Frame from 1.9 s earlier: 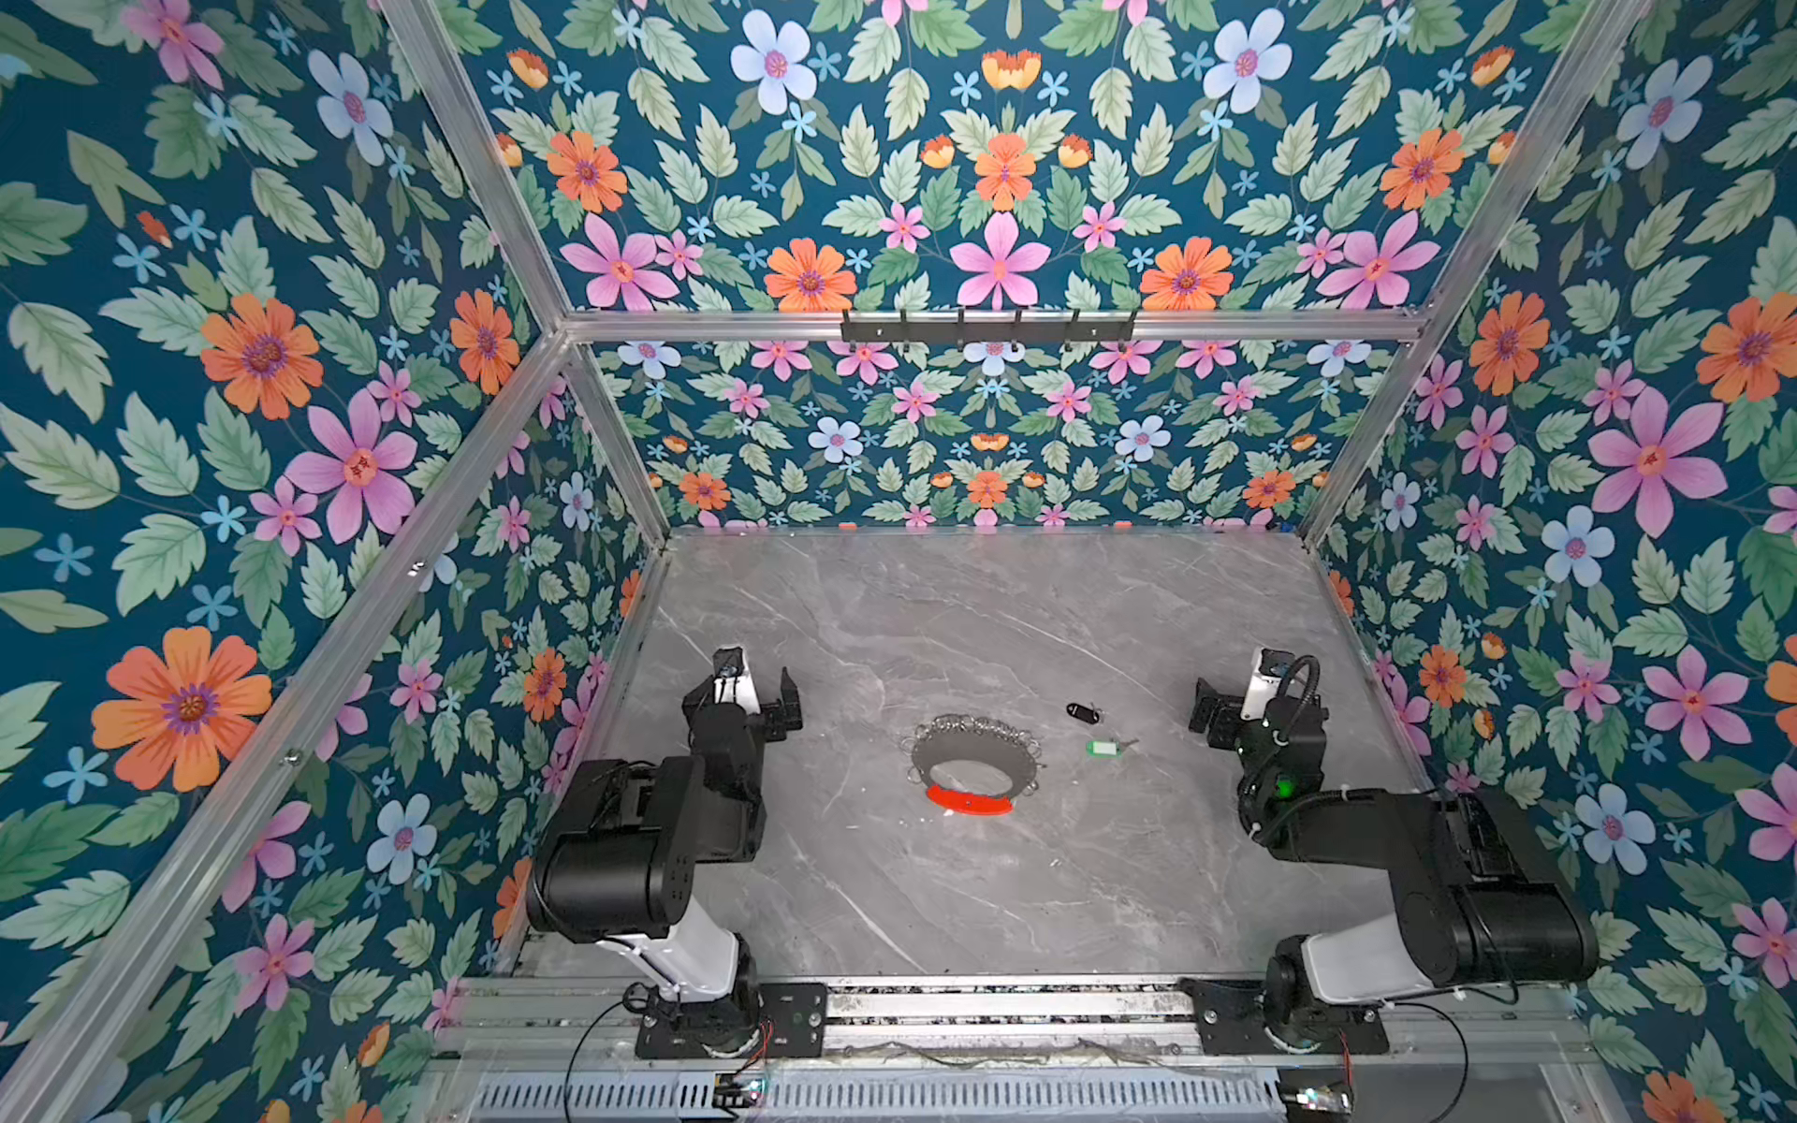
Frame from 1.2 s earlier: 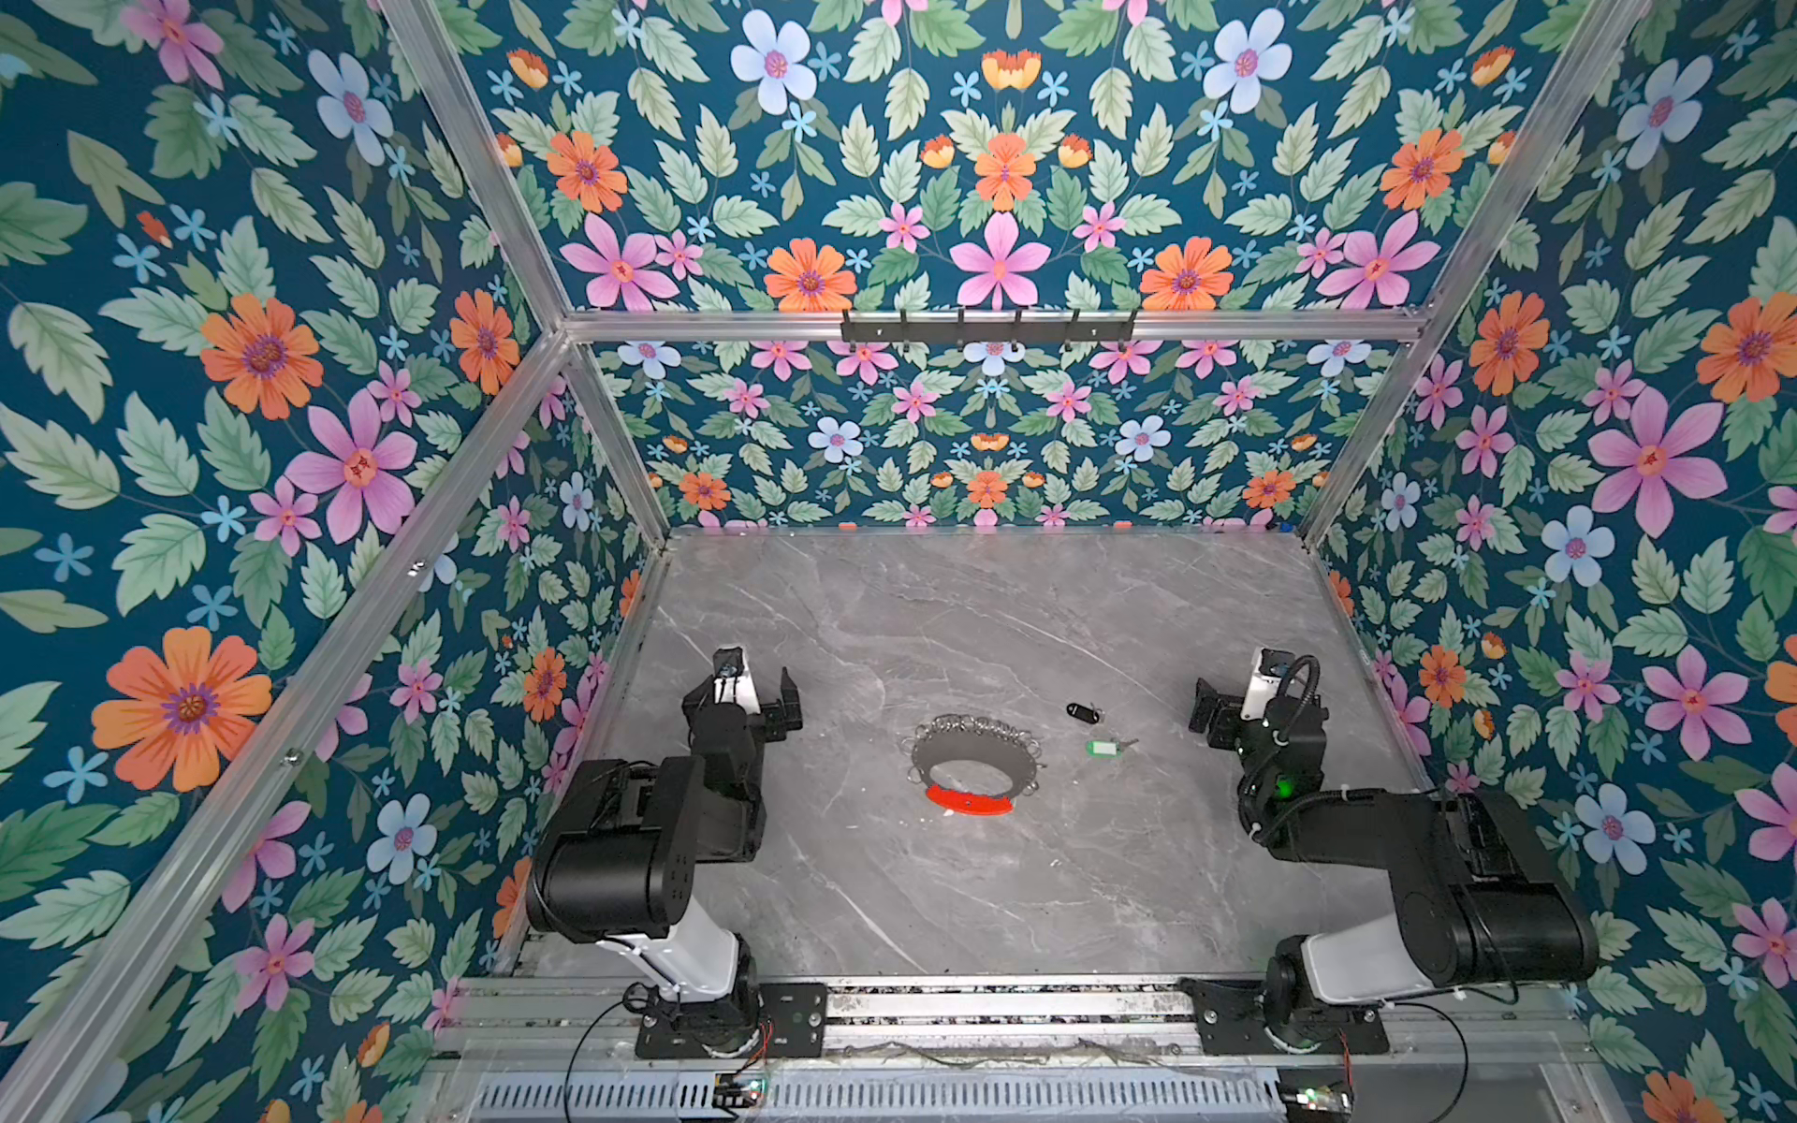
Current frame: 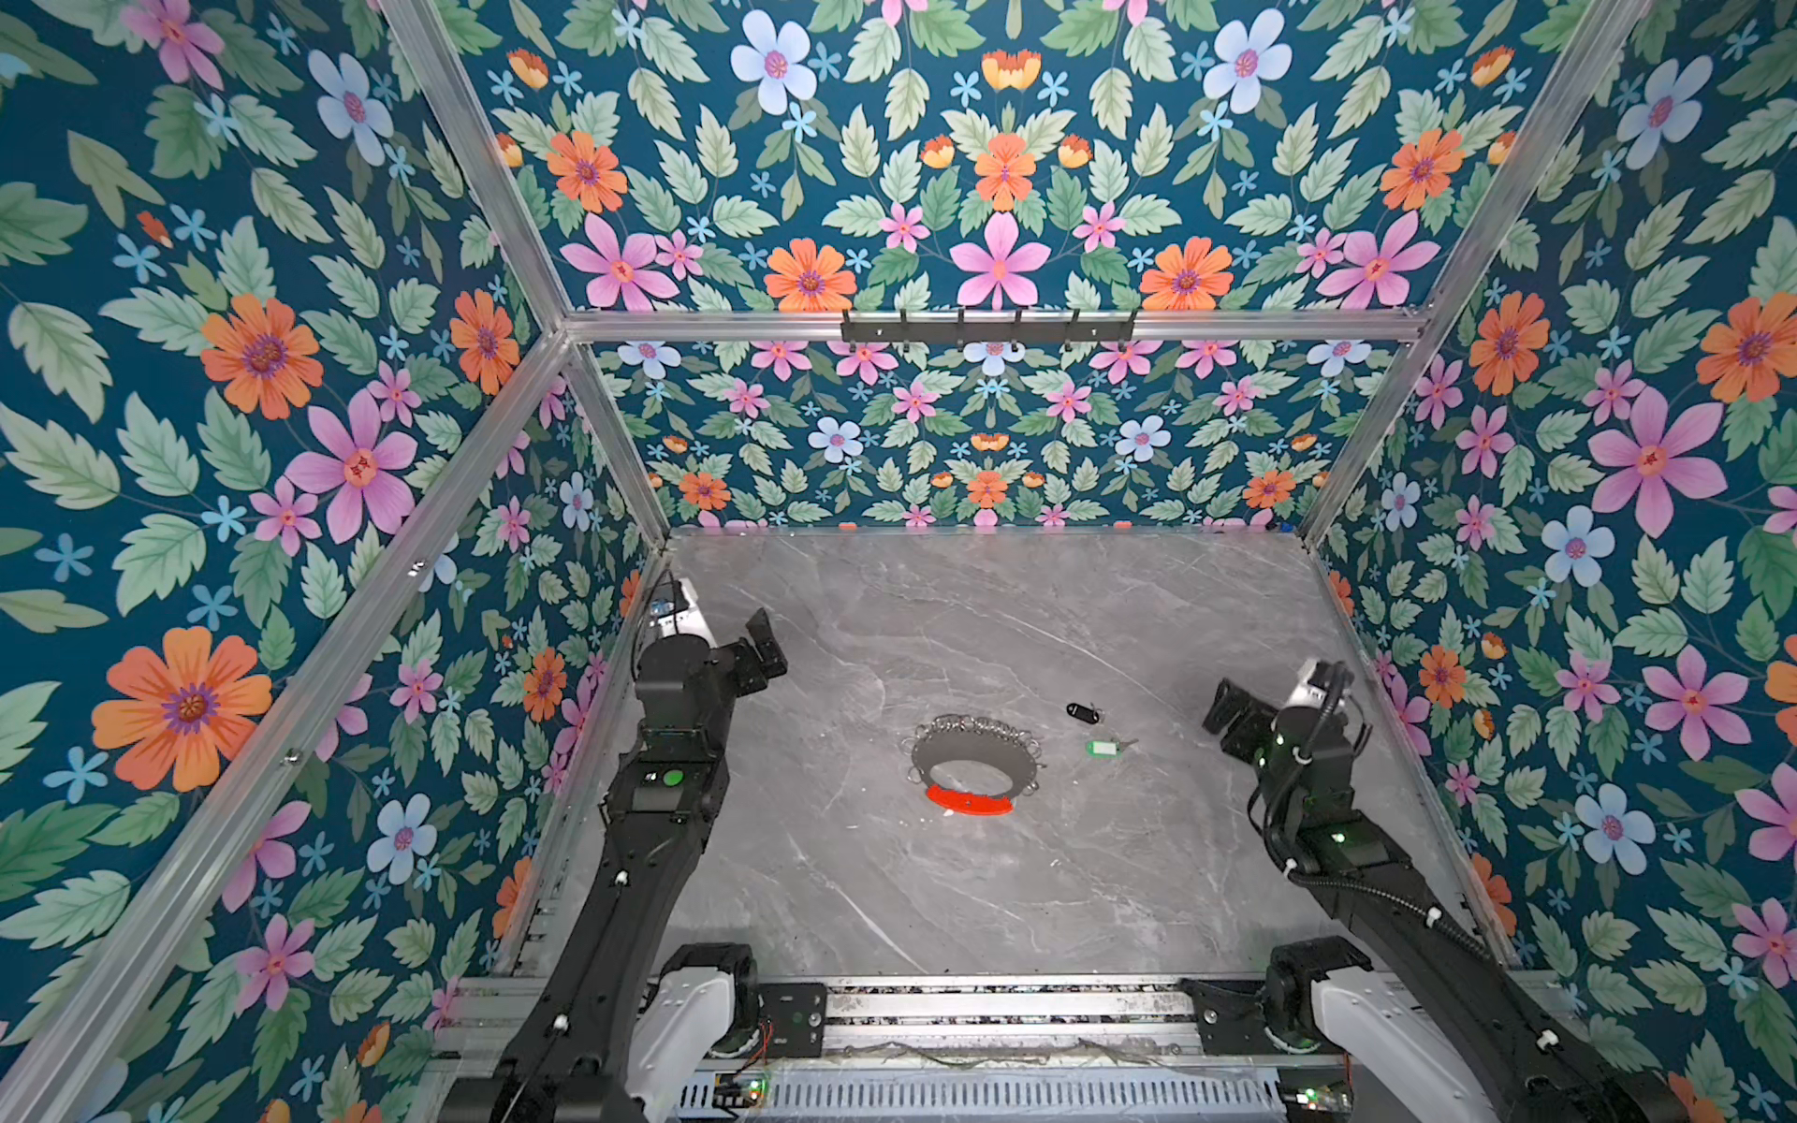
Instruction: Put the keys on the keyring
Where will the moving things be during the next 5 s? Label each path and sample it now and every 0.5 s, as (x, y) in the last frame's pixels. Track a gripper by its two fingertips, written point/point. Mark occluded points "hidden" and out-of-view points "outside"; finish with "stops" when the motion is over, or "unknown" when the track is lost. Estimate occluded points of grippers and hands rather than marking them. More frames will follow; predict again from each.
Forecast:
large metal keyring with red handle: (974, 764) (974, 764) (974, 764) (974, 764) (974, 764) (974, 764) (971, 758) (968, 752) (964, 745) (1004, 699) (987, 690)
robot's left gripper: (692, 639)/(764, 617) (727, 711)/(775, 679) (846, 779)/(874, 766) (894, 787)/(916, 779) (899, 788)/(917, 782) (907, 789)/(923, 784) (907, 786)/(923, 780) (913, 782)/(917, 780) (922, 739)/(922, 739) (977, 664)/(977, 664) (1002, 651)/(1002, 651)
robot's right gripper: (1222, 687)/(1287, 719) (1209, 718)/(1262, 754) (1172, 719)/(1209, 745) (1156, 712)/(1187, 729) (1154, 712)/(1183, 727) (1152, 712)/(1179, 727) (1150, 710)/(1175, 723) (1151, 711)/(1172, 722) (1157, 718)/(1178, 728) (1156, 717)/(1175, 726) (1104, 670)/(1121, 674)

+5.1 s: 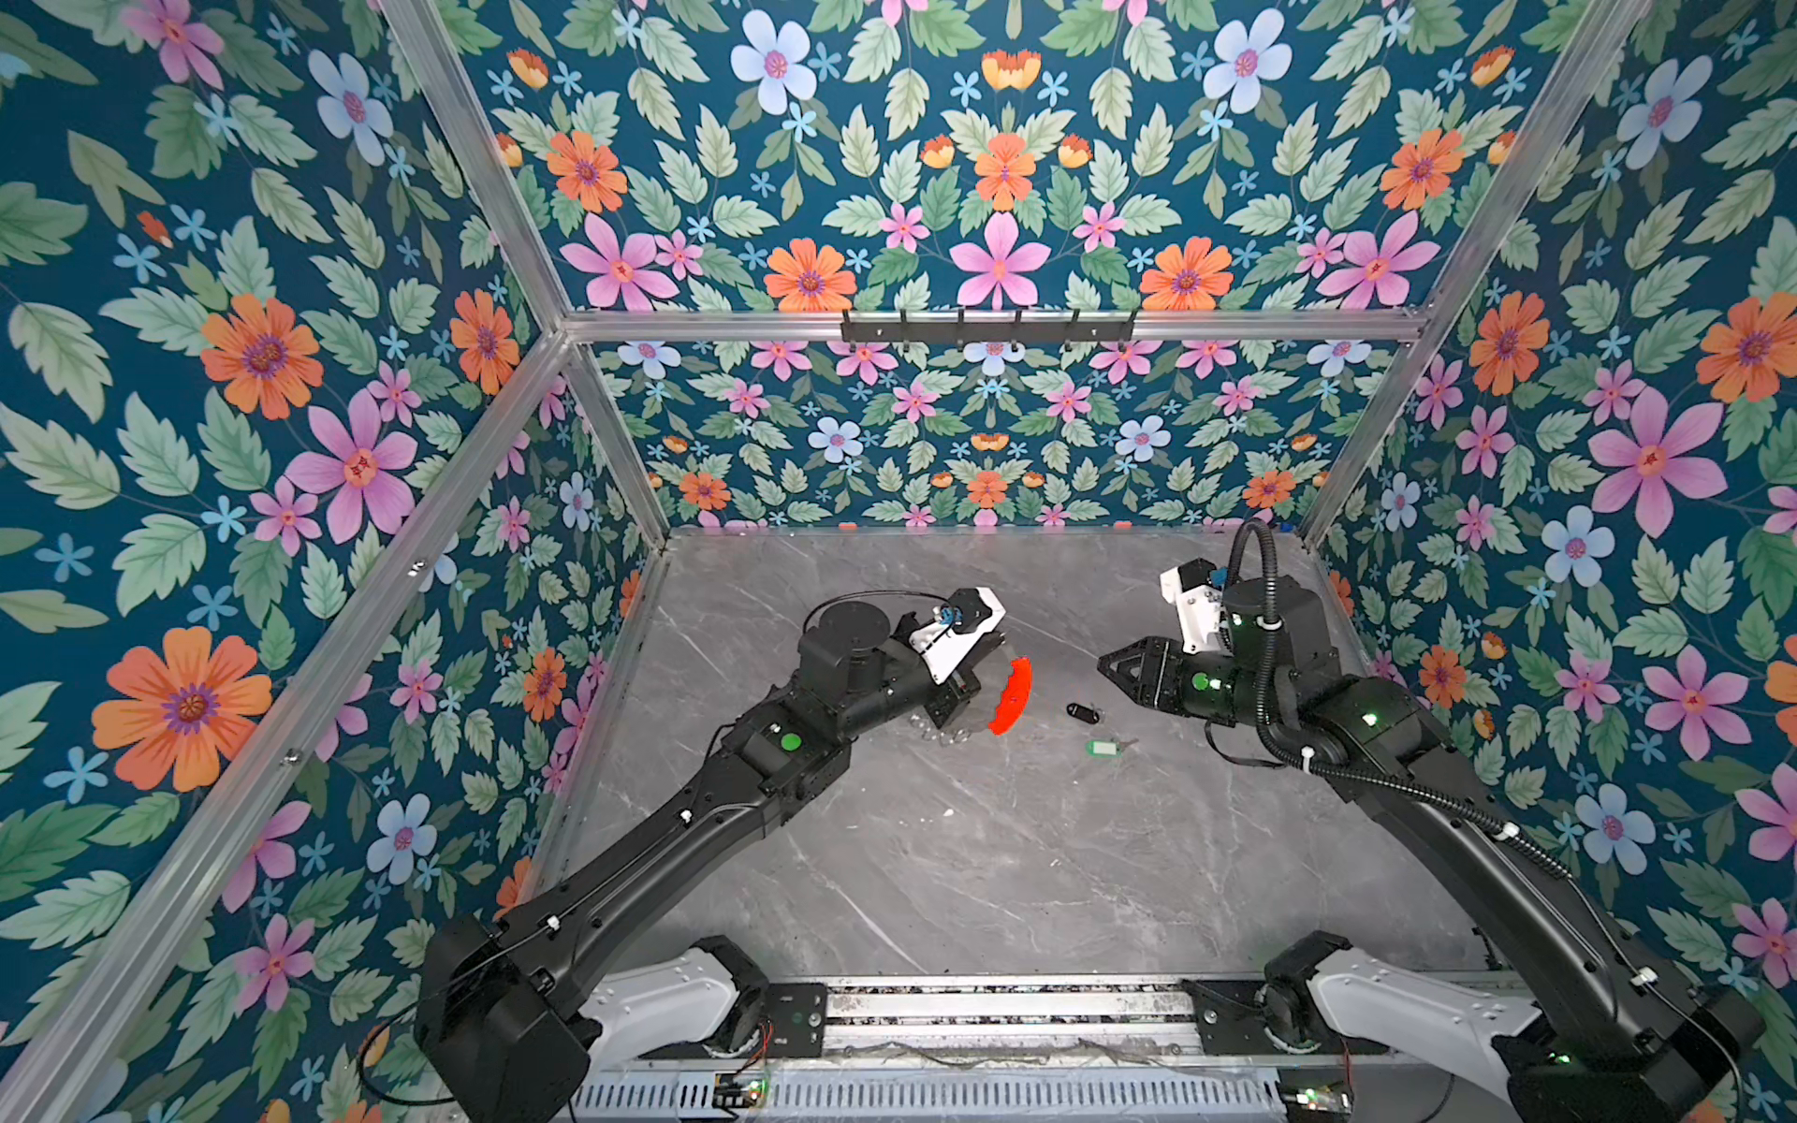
large metal keyring with red handle: (980, 691) (997, 674) (983, 634) (955, 626) (961, 638) (986, 623) (991, 600) (997, 581) (1005, 565) stops
robot's left gripper: (1005, 642)/(1005, 642) (979, 612)/(979, 612) (967, 591)/(967, 591) (958, 582)/(958, 582) (960, 577)/(960, 577) (982, 544)/(982, 544) (990, 510)/(990, 510) (988, 506)/(988, 506) (989, 495)/(989, 495) stops
robot's right gripper: (1099, 664)/(1115, 668) (1024, 622)/(1033, 625) (978, 588)/(987, 590) (1000, 598)/(1021, 601) (1053, 607)/(1079, 611) (1041, 546)/(1053, 547) (1026, 505)/(1035, 507) (1021, 505)/(1027, 506) (1010, 491)/(1012, 491) stops

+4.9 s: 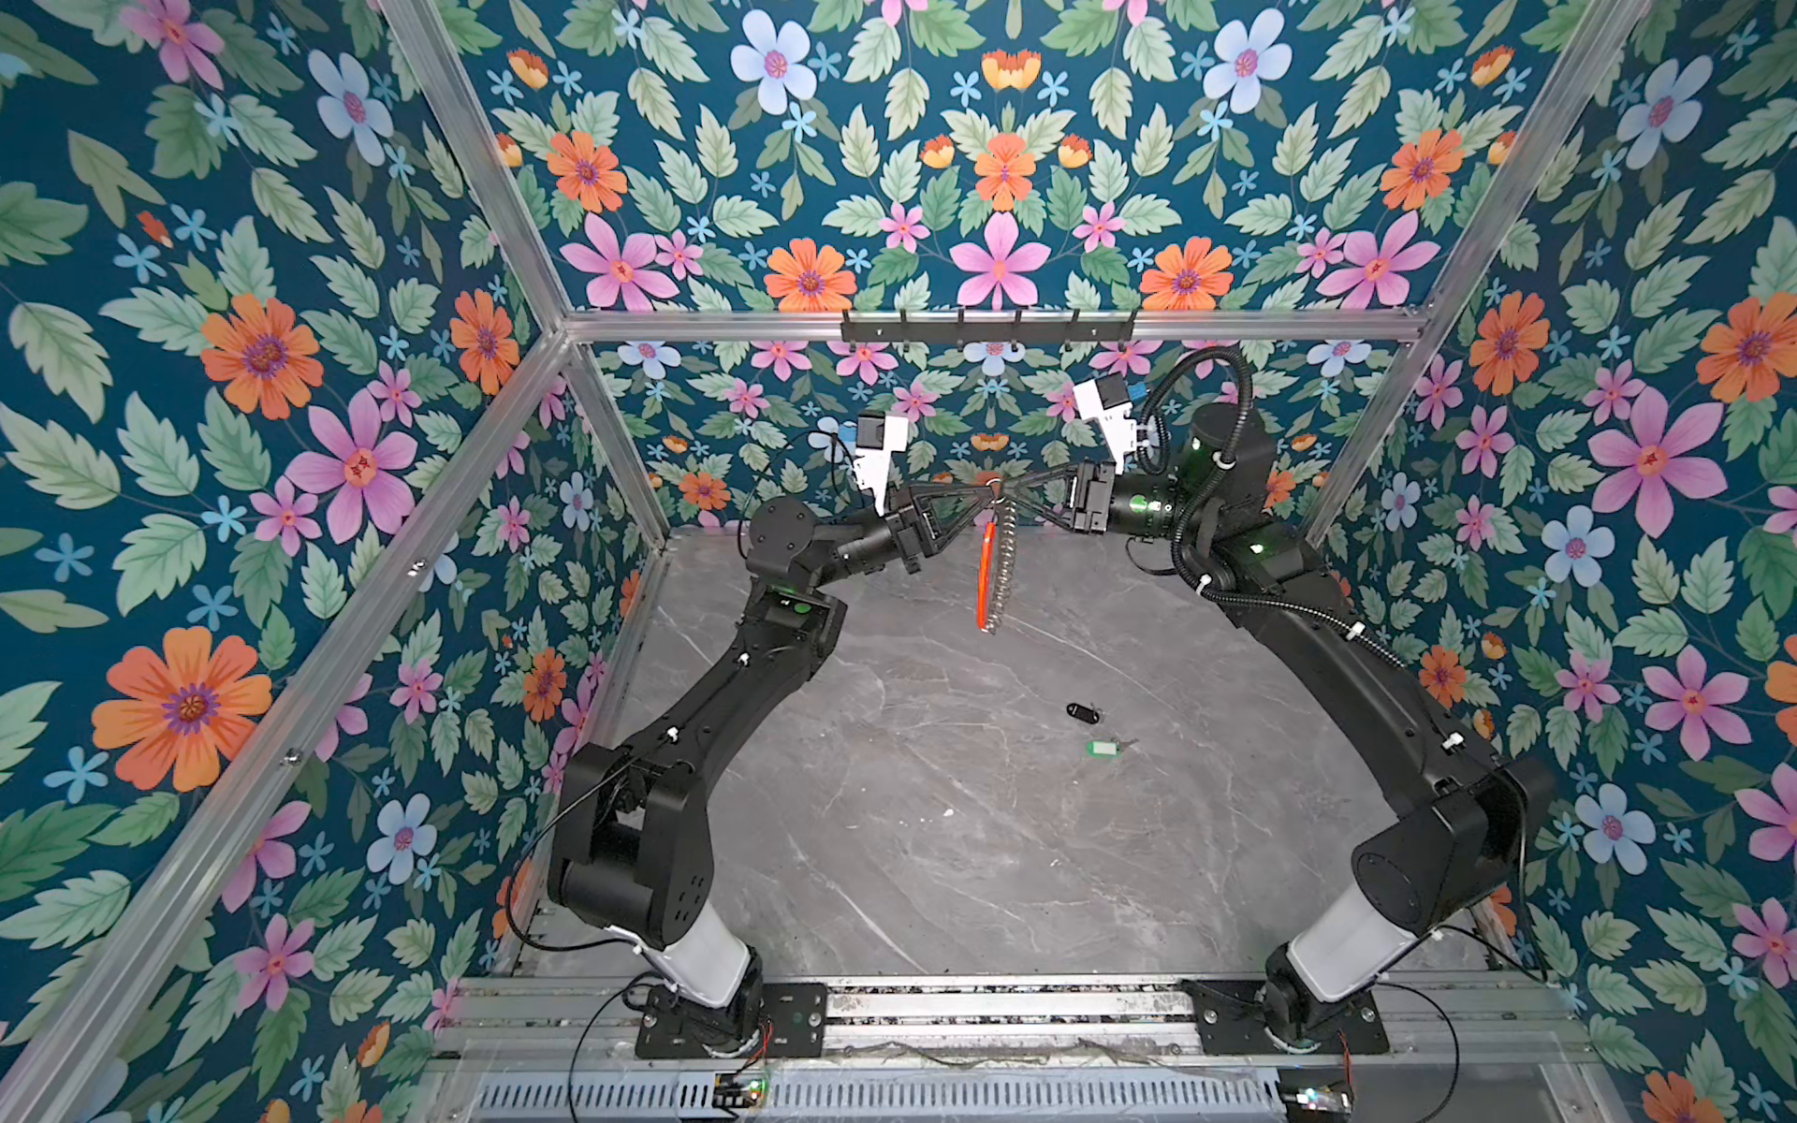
large metal keyring with red handle: (994, 564) (1005, 570) (983, 570) (999, 591) (1006, 606) (1001, 615) (1001, 630) stops
robot's left gripper: (989, 490)/(989, 490) (989, 488)/(989, 488) (988, 487)/(991, 493) (969, 497)/(977, 506) (968, 519)/(976, 529) (978, 544)/(985, 557) (996, 551)/(1001, 567) (996, 558)/(1001, 573) (999, 564)/(1001, 572) stops
robot's right gripper: (1005, 486)/(1007, 487) (996, 484)/(996, 485) (996, 487)/(996, 487) (1008, 503)/(1008, 502) (1017, 541)/(1017, 541) (1013, 567)/(1014, 566) (1007, 573)/(1007, 573) stops

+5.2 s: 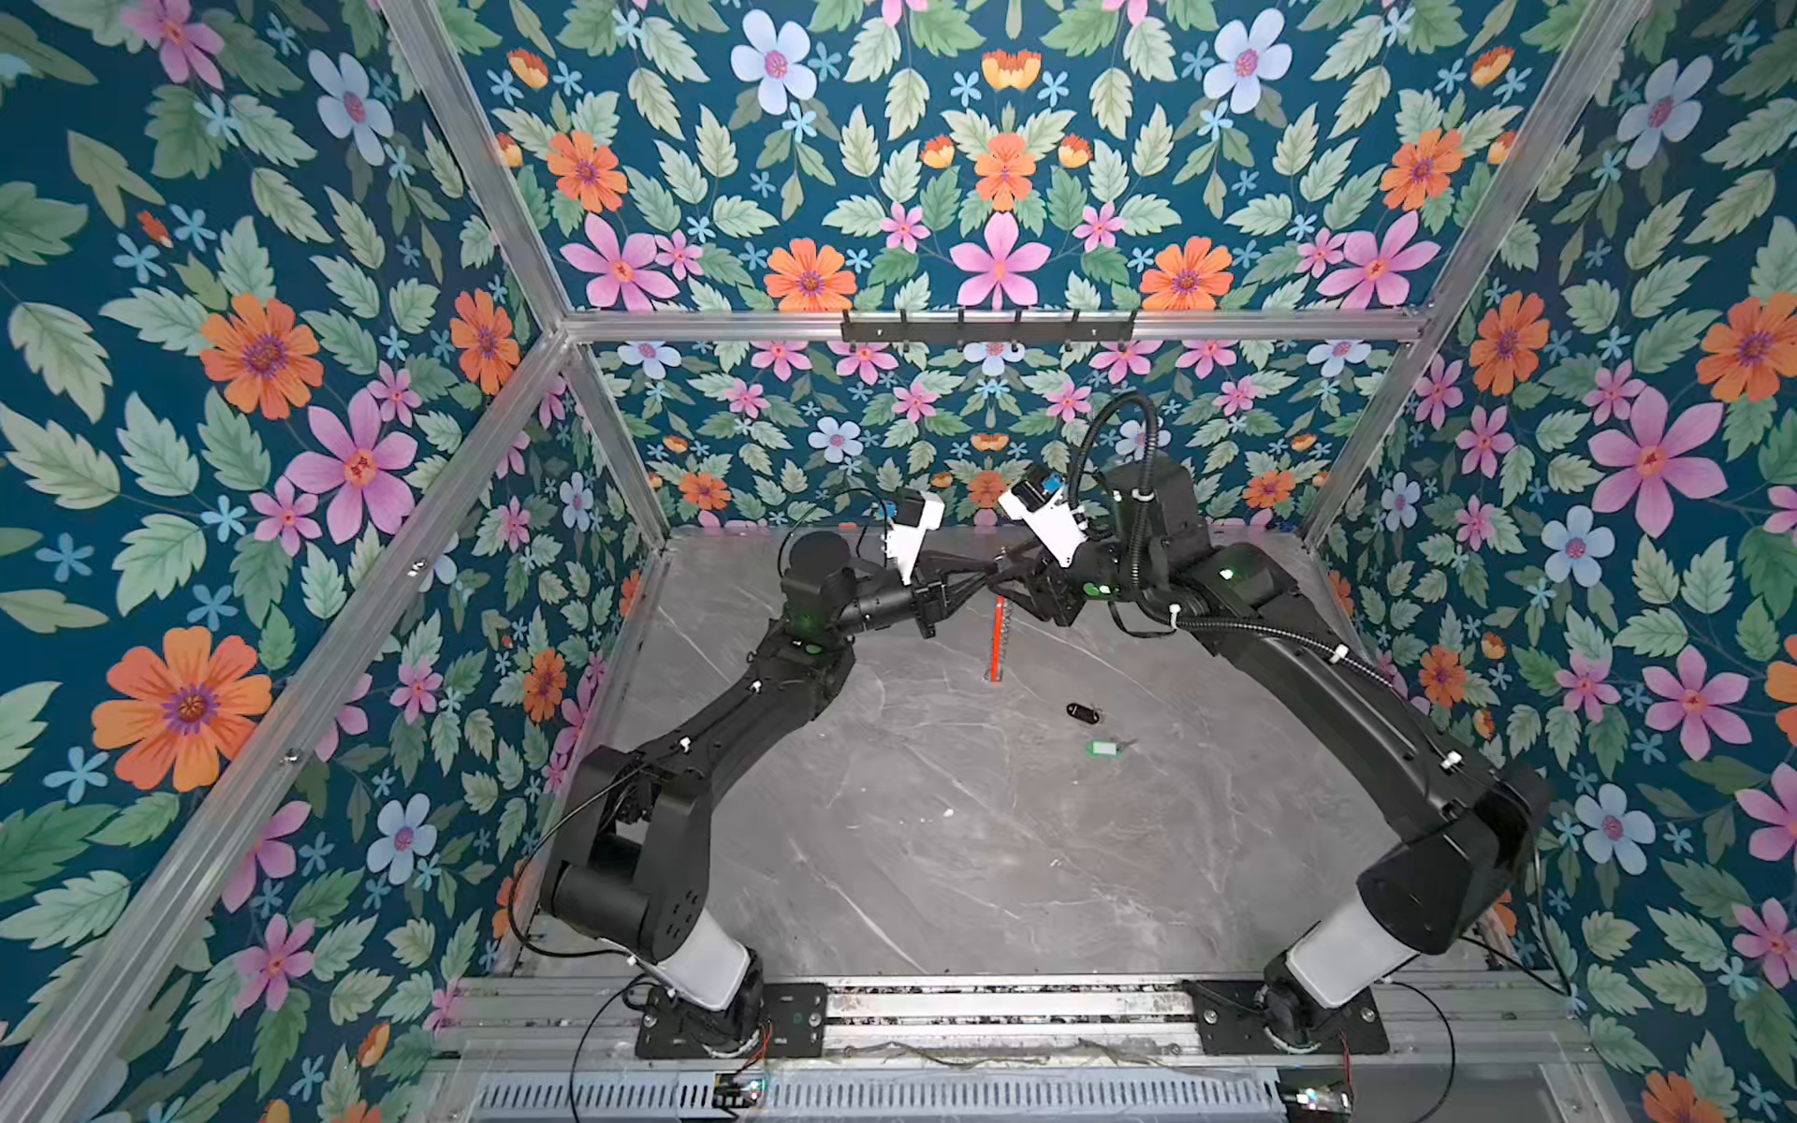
large metal keyring with red handle: (997, 623) (1005, 595) (1011, 583) (1010, 574) (1008, 566) (1011, 578) (1014, 577) (1015, 577) (1016, 596) (1002, 598) (1000, 596)
robot's left gripper: (995, 567)/(995, 567) (997, 544)/(997, 544) (993, 514)/(993, 514) (1004, 506)/(1004, 506) (1007, 505)/(1007, 505) (1010, 507)/(1010, 507) (1012, 508)/(1012, 508) (991, 501)/(995, 507) (994, 507)/(997, 514) stops
robot's right gripper: (990, 582)/(1010, 558) (1058, 503)/(1071, 499) (1040, 500)/(1042, 498) (1027, 504)/(1028, 503) (1025, 503)/(1025, 501) (1023, 507)/(1024, 504) (1023, 504)/(1023, 503) (1024, 509)/(1024, 509) (1027, 526)/(1027, 526) stops

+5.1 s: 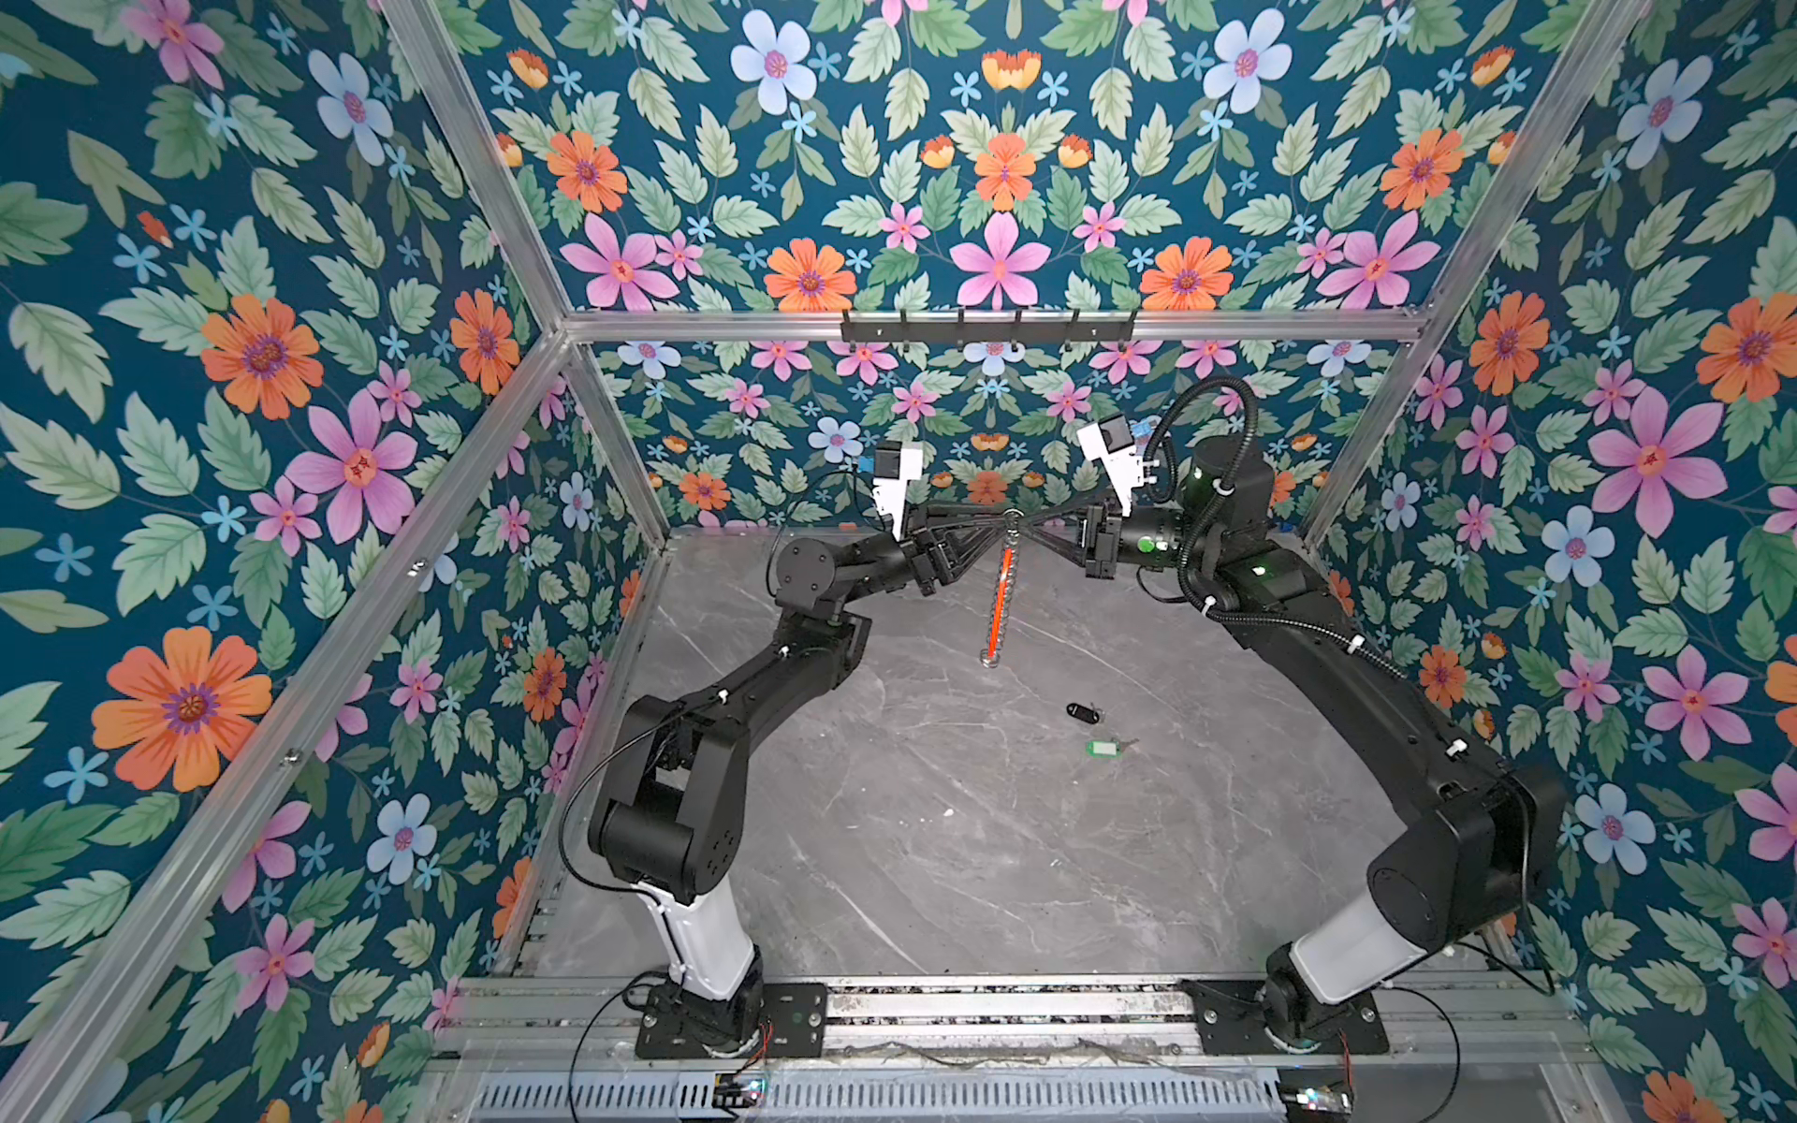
large metal keyring with red handle: (1000, 595) (1006, 596) (1000, 595) (991, 596) (984, 621) (978, 653) (981, 660) (986, 661) (991, 665) (1011, 682) (1011, 675)
key with green tag: (1109, 747) (1109, 747) (1109, 747) (1109, 747) (1109, 747) (1109, 747) (1108, 747) (1105, 744) (1101, 733) (1092, 674) (1075, 657)
robot's left gripper: (1002, 510)/(1004, 521) (1004, 512)/(1006, 520) (1009, 518)/(1009, 518) (996, 524)/(996, 524) (966, 576)/(966, 576) (973, 606)/(973, 606) (982, 603)/(982, 603) (986, 604)/(986, 604) (983, 614)/(983, 614) (994, 613)/(994, 613) (1007, 608)/(1007, 608)
robot's right gripper: (1020, 523)/(1020, 522) (1019, 522)/(1020, 522) (1019, 522)/(1019, 522) (1041, 547)/(1057, 540) (1130, 700)/(1151, 705) (1127, 744)/(1138, 746) (1113, 744)/(1125, 744) (1113, 745)/(1122, 745) (1116, 732)/(1116, 732) (1097, 665)/(1098, 665) (1078, 646)/(1078, 646)

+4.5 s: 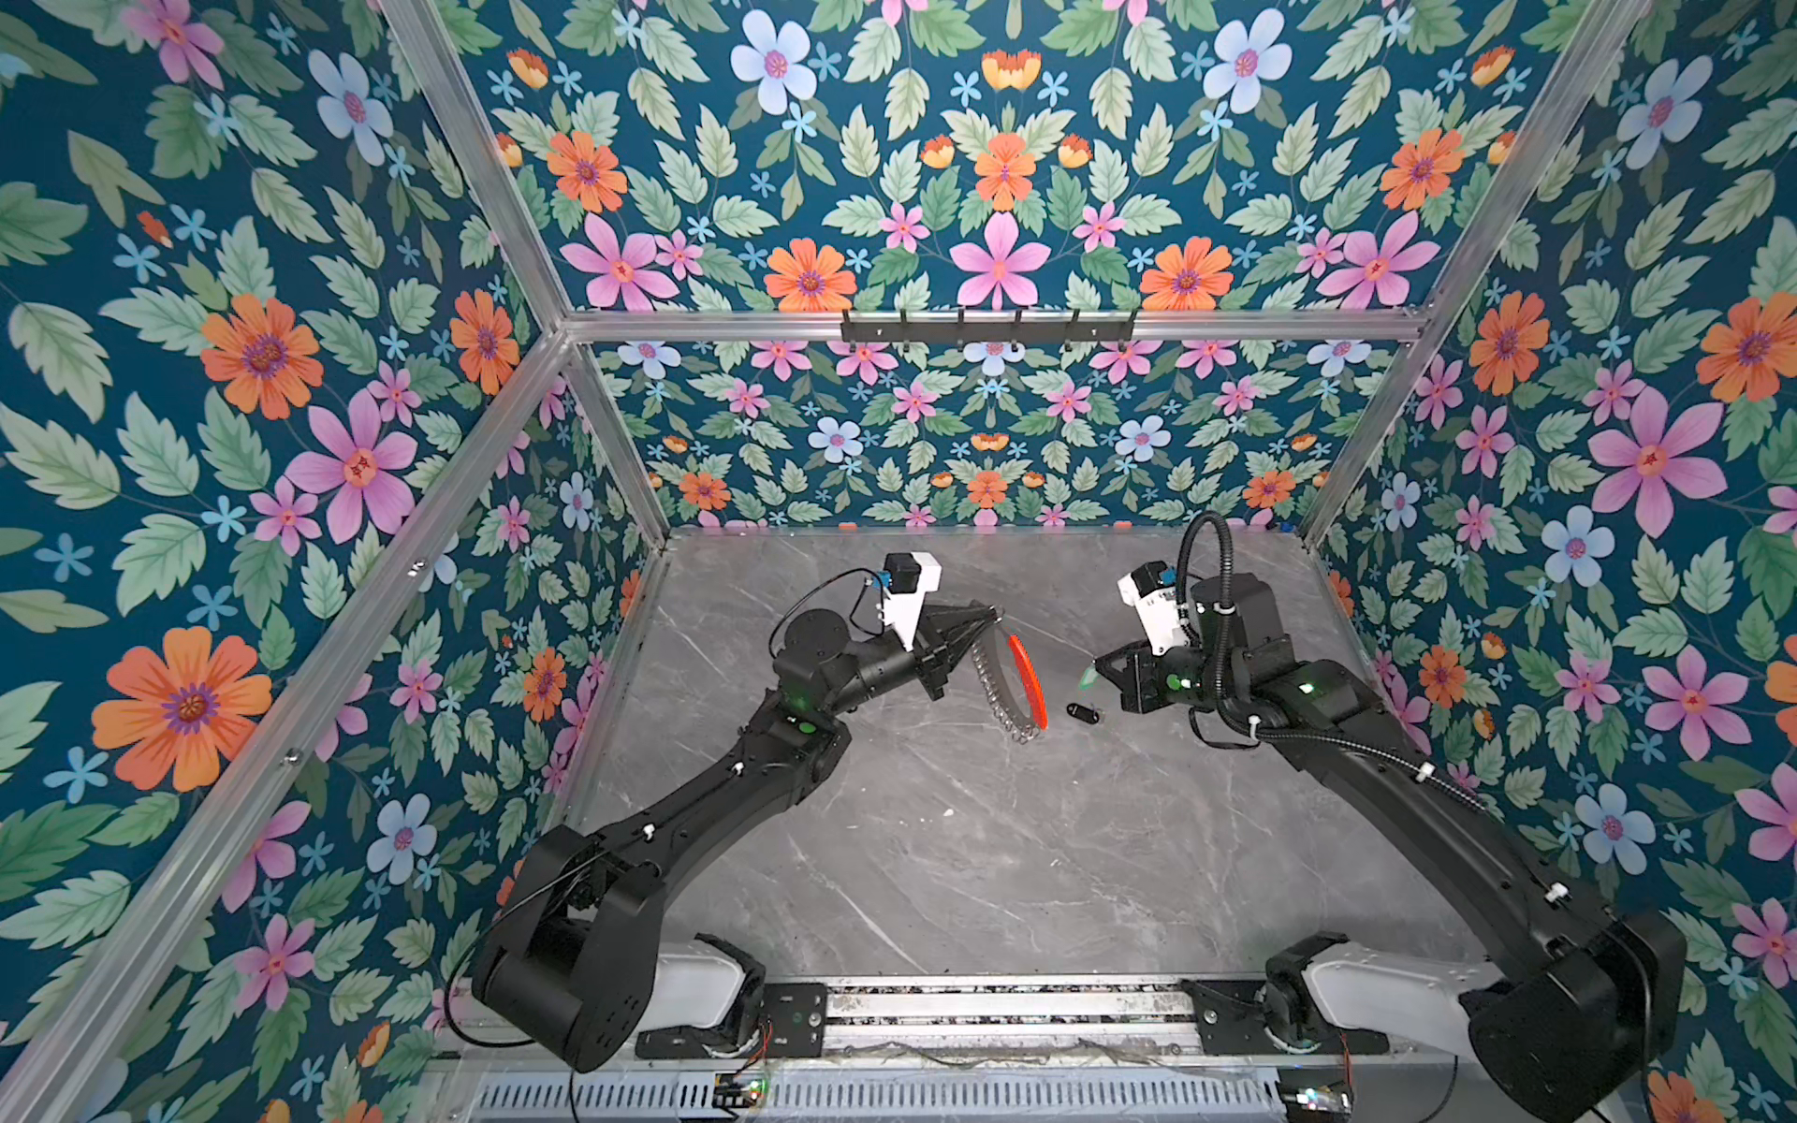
key with green tag: (1092, 674) (1075, 657) (1059, 640) (1044, 633) (1033, 629) (1033, 628) (1033, 626) (1037, 629) (1031, 629) stops
robot's right gripper: (1097, 665)/(1098, 665) (1078, 646)/(1078, 646) (1063, 627)/(1063, 627) (1052, 617)/(1053, 617) stops

